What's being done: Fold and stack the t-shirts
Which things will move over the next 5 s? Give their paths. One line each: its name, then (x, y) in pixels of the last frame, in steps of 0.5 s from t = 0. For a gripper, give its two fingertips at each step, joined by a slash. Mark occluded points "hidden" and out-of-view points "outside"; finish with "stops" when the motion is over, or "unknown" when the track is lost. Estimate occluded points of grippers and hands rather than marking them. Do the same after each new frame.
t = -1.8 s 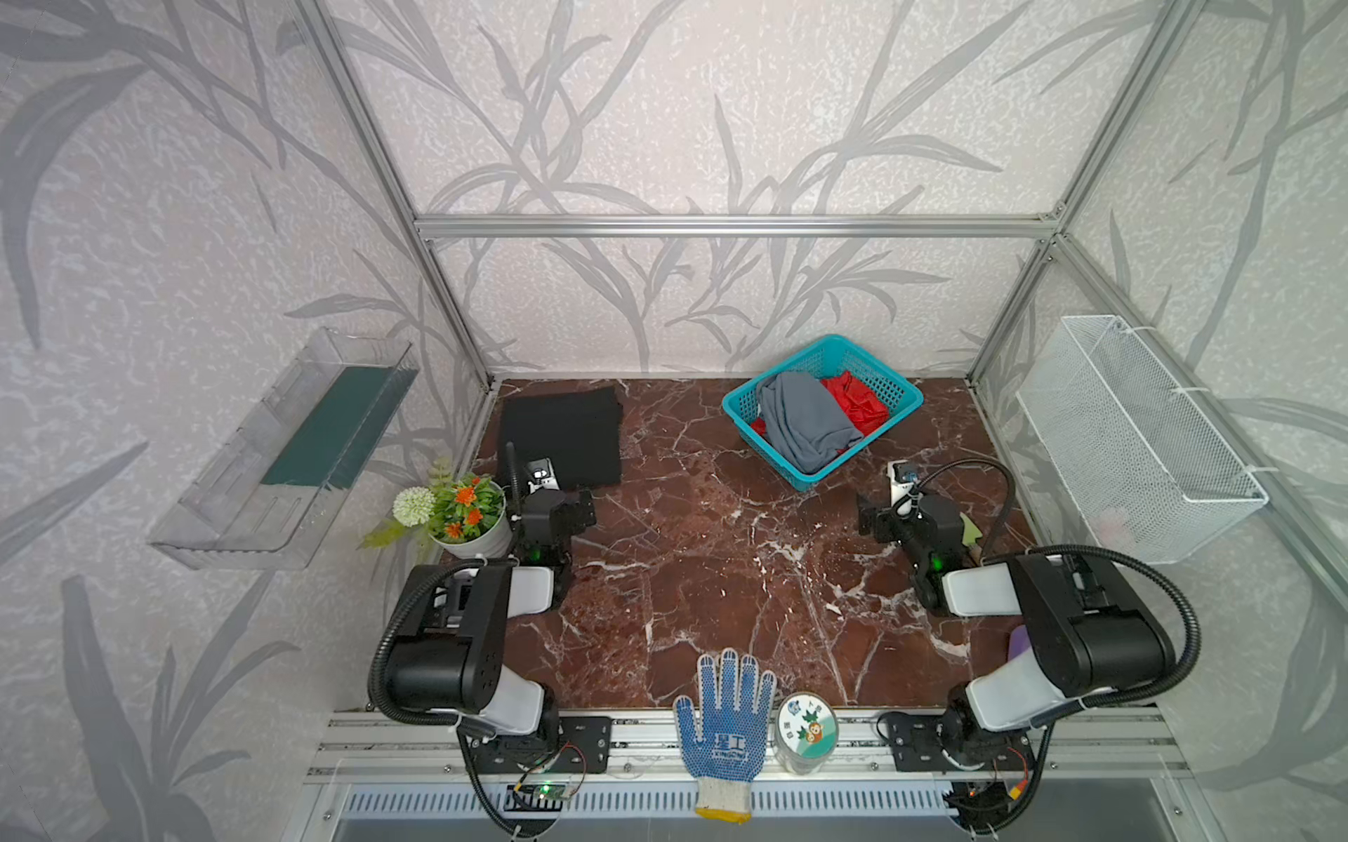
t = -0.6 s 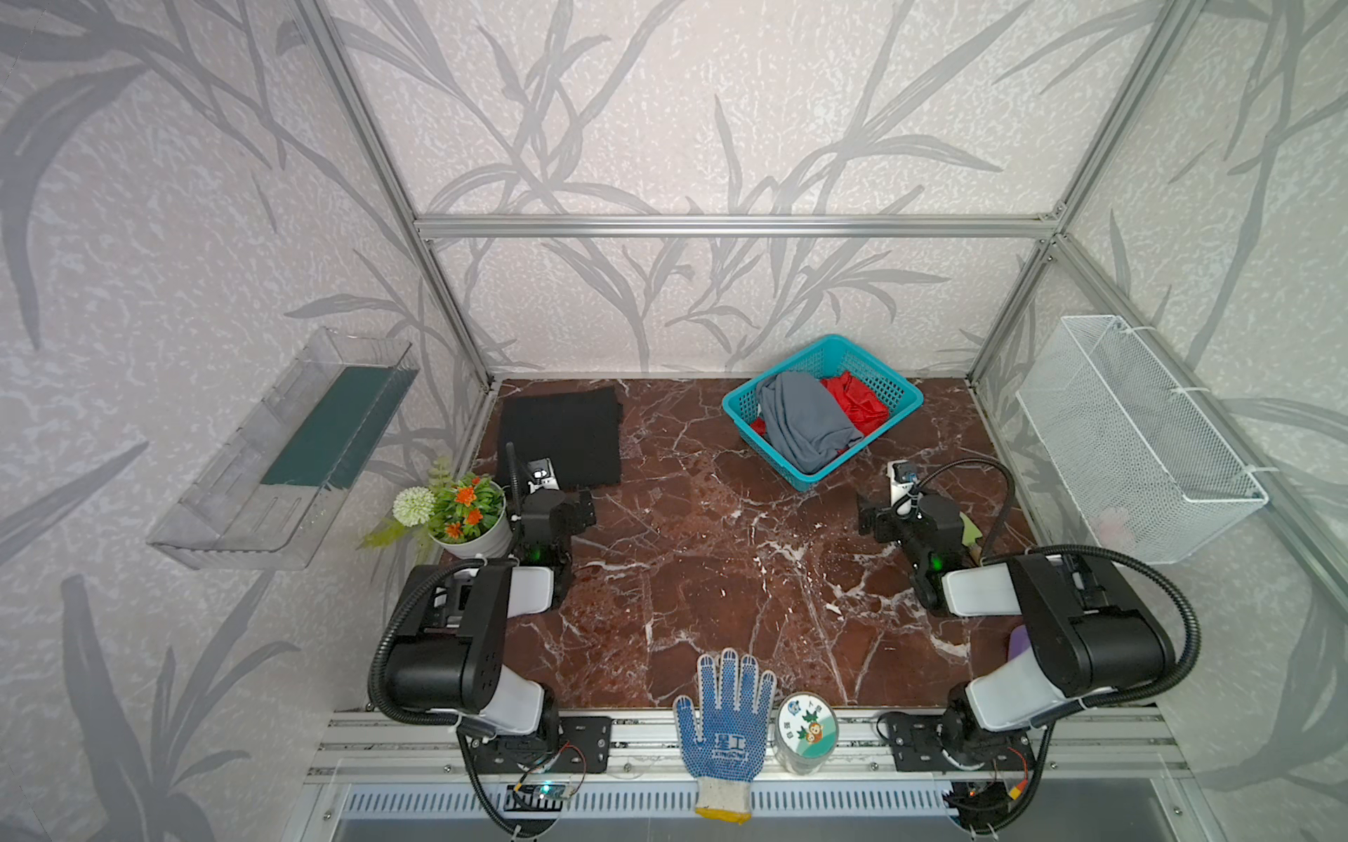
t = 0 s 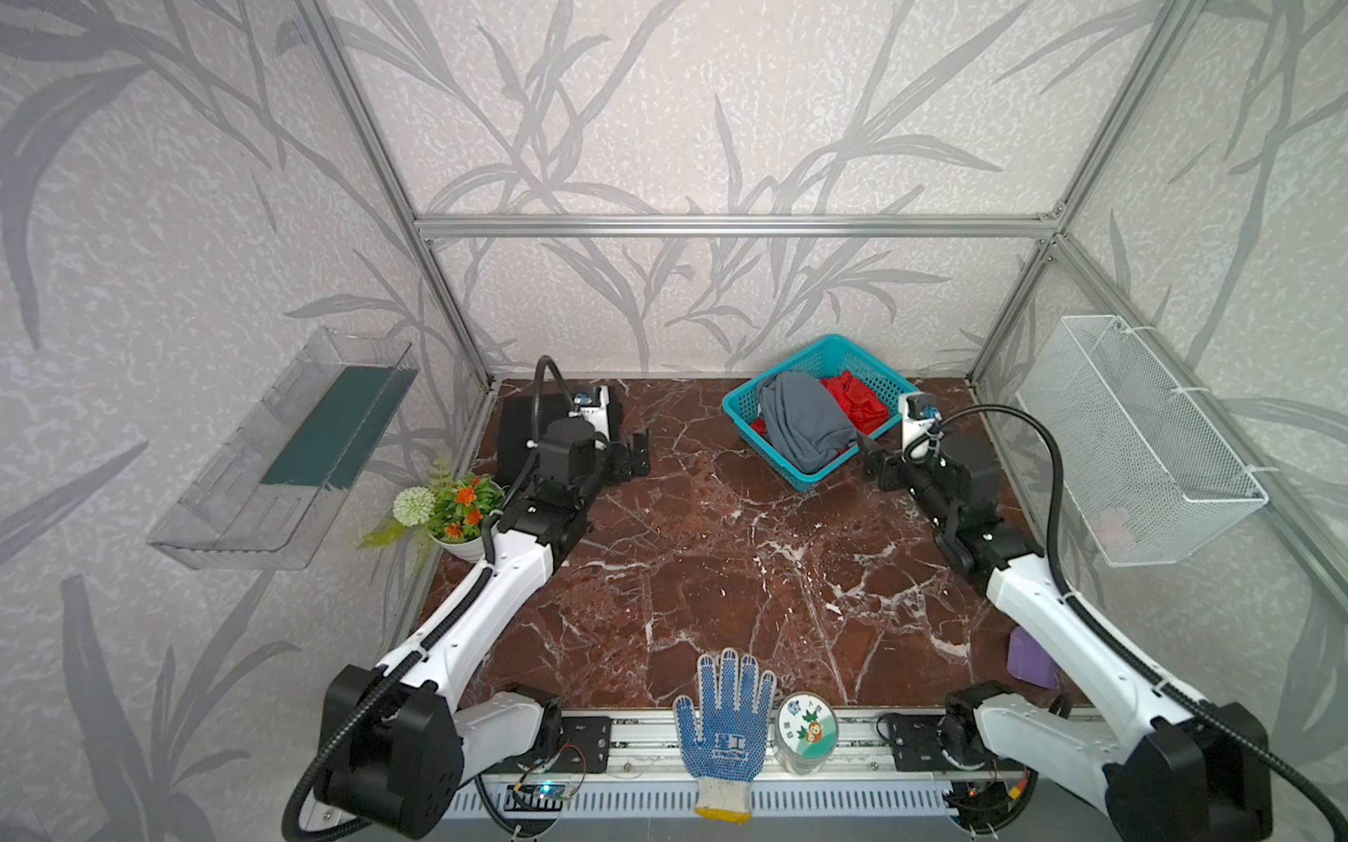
teal plastic basket: (821, 410) (821, 410) (843, 408) (865, 405) (887, 402) (913, 397) (939, 392) stops
grey t-shirt: (805, 421) (805, 421) (821, 414) (837, 407) (853, 400) (880, 395) (908, 389) (905, 392) (902, 393) (899, 390) (856, 376)
red t-shirt: (834, 408) (834, 408) (854, 407) (873, 406) (893, 404) (918, 401) (944, 398) (937, 398) stops
robot's left gripper: (591, 430)/(644, 432) (644, 466)/(692, 484) (644, 474)/(691, 492) (643, 473)/(691, 492) (644, 475)/(691, 493) (656, 474)/(700, 496) (705, 428)/(749, 456) (709, 432)/(751, 460) (712, 436)/(753, 464) (713, 437)/(754, 465) (703, 424)/(746, 453)
robot's right gripper: (858, 436)/(909, 427) (767, 447)/(790, 433) (751, 451)/(767, 441) (762, 449)/(768, 445) (800, 421)/(807, 419) (849, 394)/(857, 393) (843, 394)/(864, 388) (858, 360)/(884, 357) (891, 383)/(909, 383) (893, 386)/(894, 386) (874, 305)/(876, 305)

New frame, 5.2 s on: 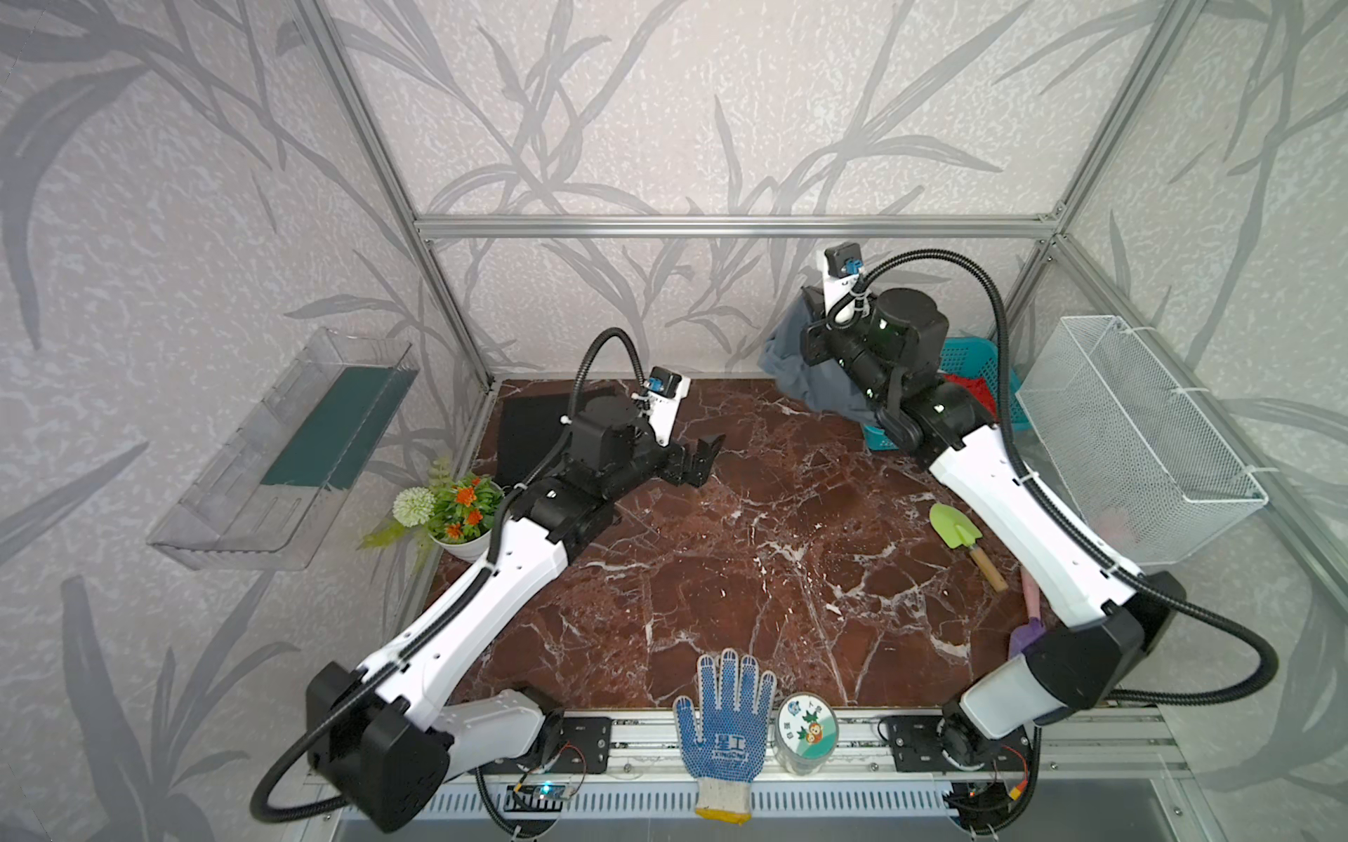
grey t-shirt: (828, 366) (717, 488) (709, 545) (710, 545) (708, 545) (711, 537) (717, 513) (720, 500) (723, 508) (712, 509) (706, 502)
robot's left gripper: (674, 413)/(724, 438) (613, 492)/(667, 504) (612, 566)/(655, 563) (601, 554)/(631, 549) (619, 548)/(626, 547) (605, 515)/(606, 515) (575, 475)/(575, 475) (583, 479)/(584, 479) (695, 346)/(696, 346) (597, 382)/(623, 371) (565, 483)/(594, 469)
robot's right gripper: (811, 289)/(813, 288) (796, 412)/(797, 412) (780, 485)/(818, 472) (729, 580)/(759, 560) (717, 607)/(744, 588) (738, 569)/(739, 568) (825, 467)/(826, 466) (815, 469)/(817, 469) (773, 489)/(774, 488) (655, 495)/(656, 495) (650, 443)/(651, 443)

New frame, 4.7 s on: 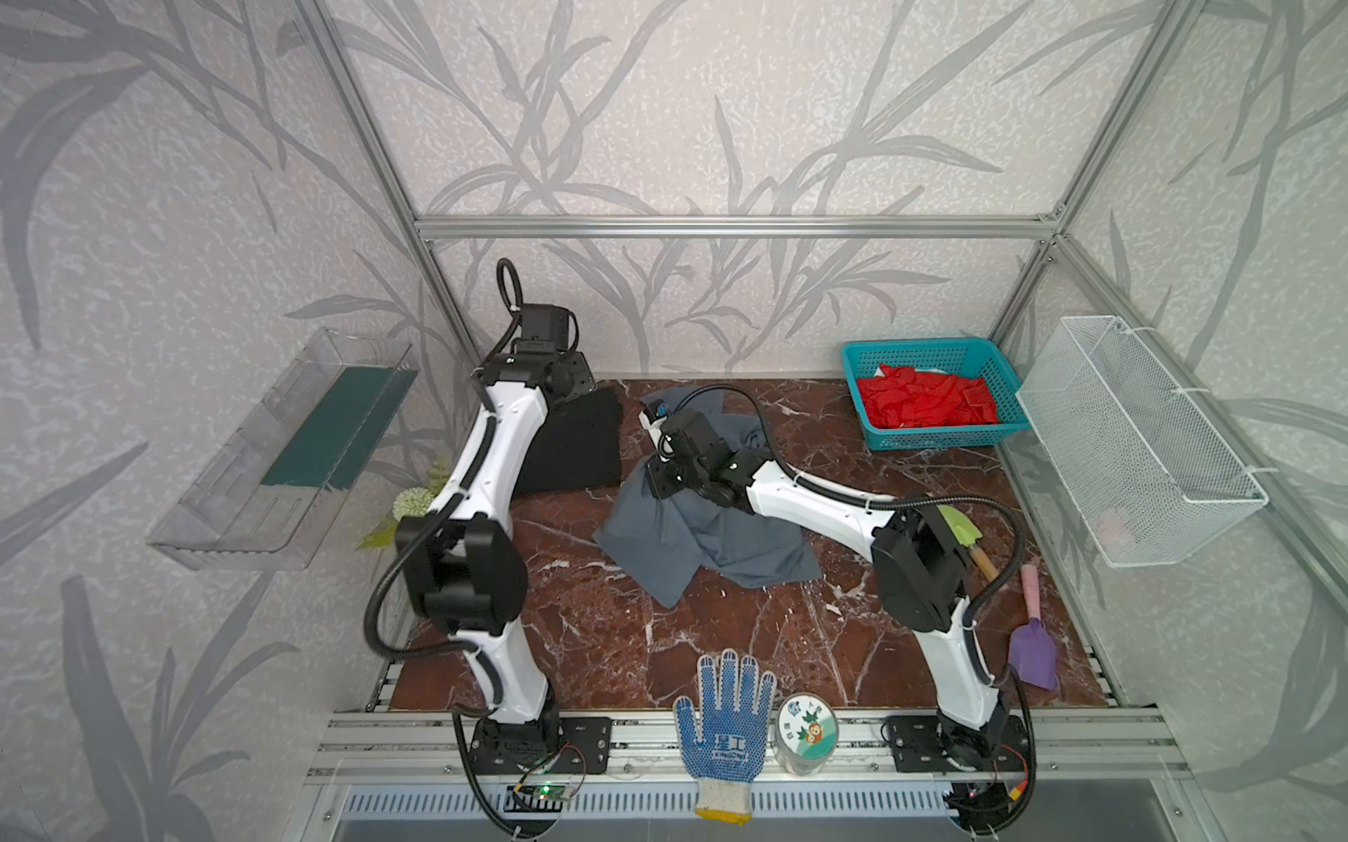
grey t-shirt: (704, 507) (707, 498) (710, 490) (709, 487) (708, 485) (709, 484) (711, 482) (712, 478) (733, 466) (739, 437) (740, 425)
robot's left gripper: (552, 390)/(584, 377) (600, 533)/(626, 521) (644, 539)/(666, 535) (642, 580)/(665, 585) (654, 578)/(655, 578) (647, 559)/(648, 559) (636, 545)/(636, 545) (577, 484)/(577, 484) (535, 426)/(536, 425) (469, 252)/(469, 252) (359, 202)/(360, 202)
robot's right gripper: (648, 464)/(649, 464) (646, 463)/(668, 454) (729, 464)/(763, 453) (798, 524)/(835, 517) (804, 560)/(828, 557) (792, 591)/(810, 587) (801, 573)/(802, 573) (862, 484)/(863, 484) (924, 408)/(925, 408) (971, 272)/(973, 272) (1092, 199)/(1094, 199)

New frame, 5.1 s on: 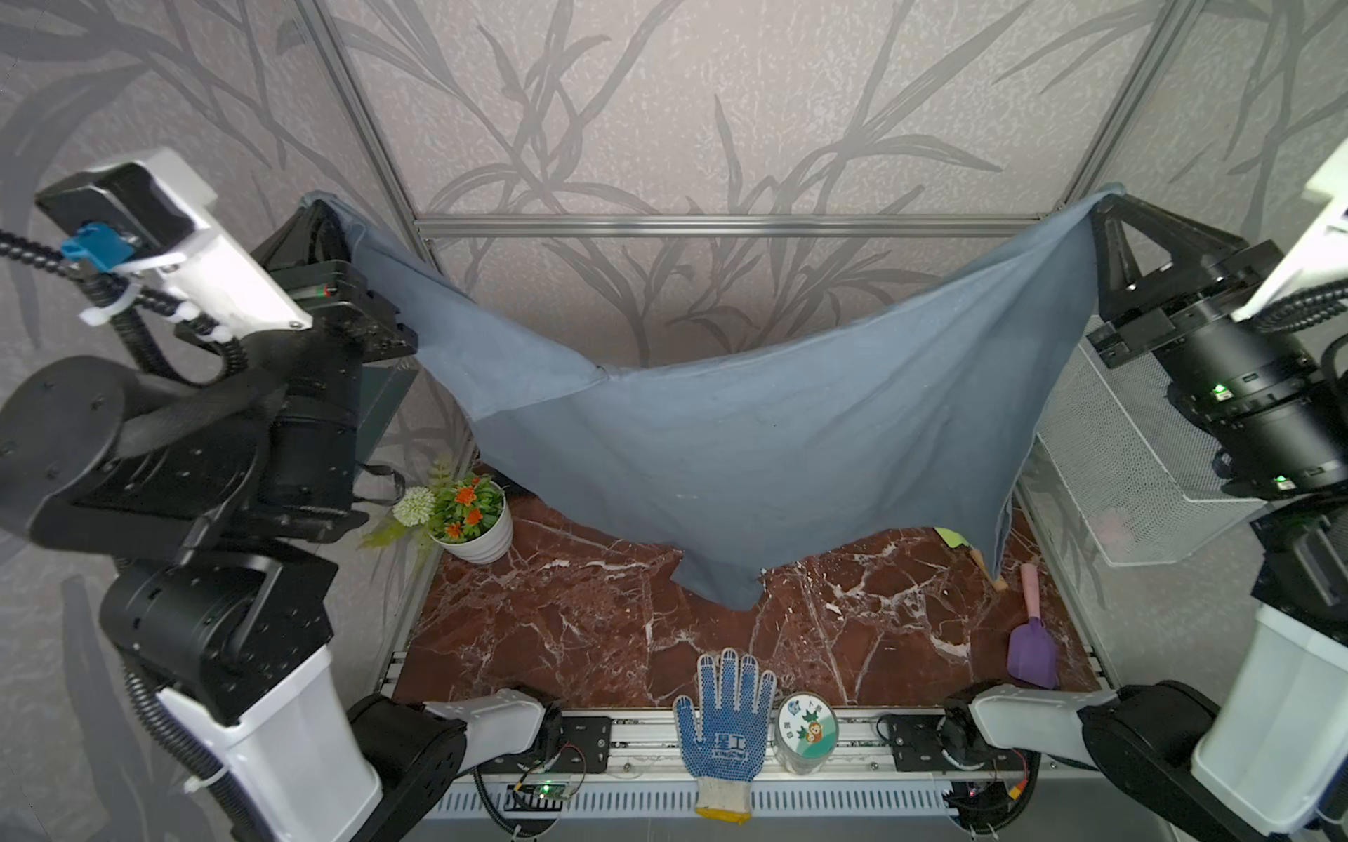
grey t-shirt: (741, 432) (636, 463) (652, 509) (699, 558) (702, 555) (714, 556) (725, 558) (726, 528) (725, 510) stops
robot's left gripper: (331, 205)/(332, 205) (101, 222)/(103, 221) (486, 258)/(487, 258) (480, 431)/(481, 431) (379, 401)/(380, 401) (420, 379)/(421, 378) (514, 441)/(514, 441) (559, 367)/(560, 366) (584, 383)/(608, 374) (588, 432)/(609, 422) (602, 425)/(611, 420)
robot's right gripper: (1094, 197)/(1096, 197) (1124, 196)/(1126, 196) (926, 369)/(927, 369) (908, 443)/(910, 443) (993, 411)/(994, 410) (960, 406)/(962, 405) (864, 446)/(865, 446) (828, 371)/(829, 371) (787, 372)/(827, 372) (741, 482)/(780, 471) (735, 485)/(773, 475)

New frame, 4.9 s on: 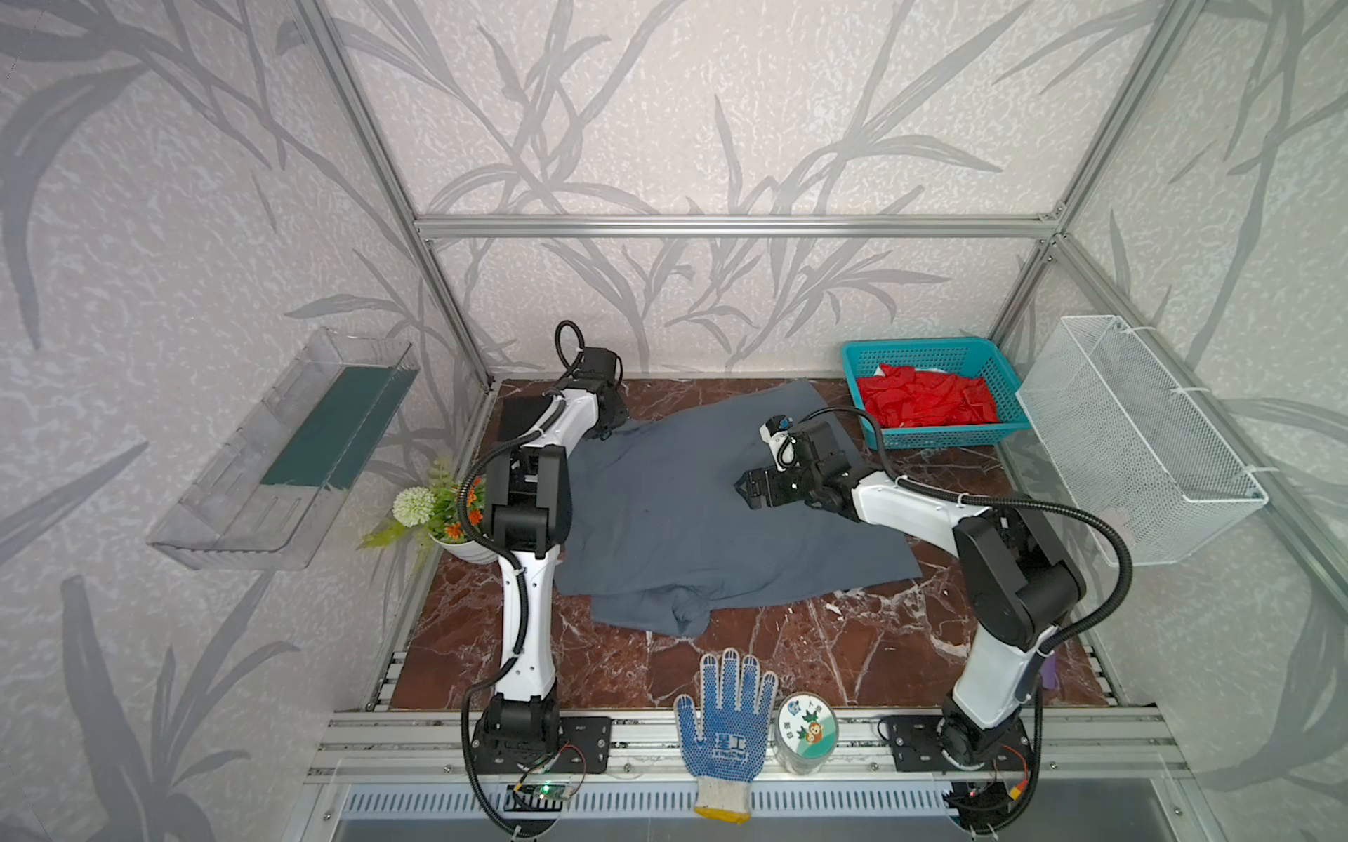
grey t-shirt: (725, 514) (725, 512) (724, 510) (722, 507) (722, 507) (721, 493) (720, 482) stops
robot's left gripper: (601, 425)/(613, 418) (606, 422)/(607, 422) (618, 376)/(618, 376) (638, 371)/(653, 365) (597, 499)/(616, 493) (601, 525)/(619, 518) (615, 465)/(632, 460) (599, 575)/(619, 568) (618, 565)/(624, 563) (613, 552)/(613, 552) (679, 511)/(698, 511)
robot's right gripper: (737, 487)/(775, 477) (735, 482)/(773, 474) (739, 483)/(776, 478) (743, 482)/(779, 480) (758, 502)/(798, 498) (756, 518)/(796, 515) (738, 494)/(776, 492) (777, 518)/(819, 514) (807, 534)/(851, 536) stops

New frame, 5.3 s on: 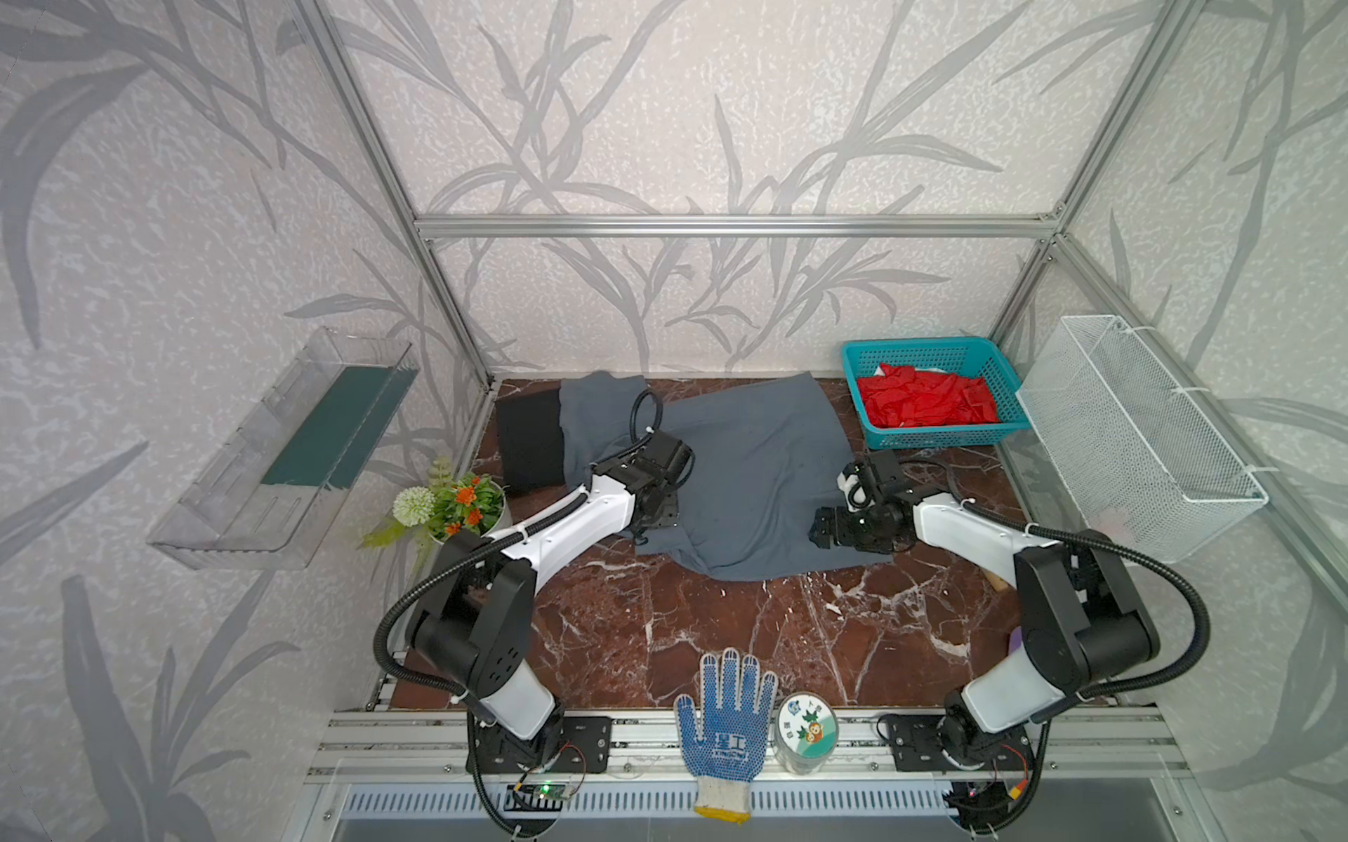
robot's left gripper: (641, 515)/(660, 513) (623, 512)/(637, 507) (630, 518)/(636, 516) (613, 521)/(613, 521) (560, 603)/(561, 603) (555, 586)/(555, 586) (545, 621)/(545, 621) (560, 544)/(560, 544) (563, 551)/(592, 534) (613, 616)/(634, 609) (616, 603)/(633, 596)

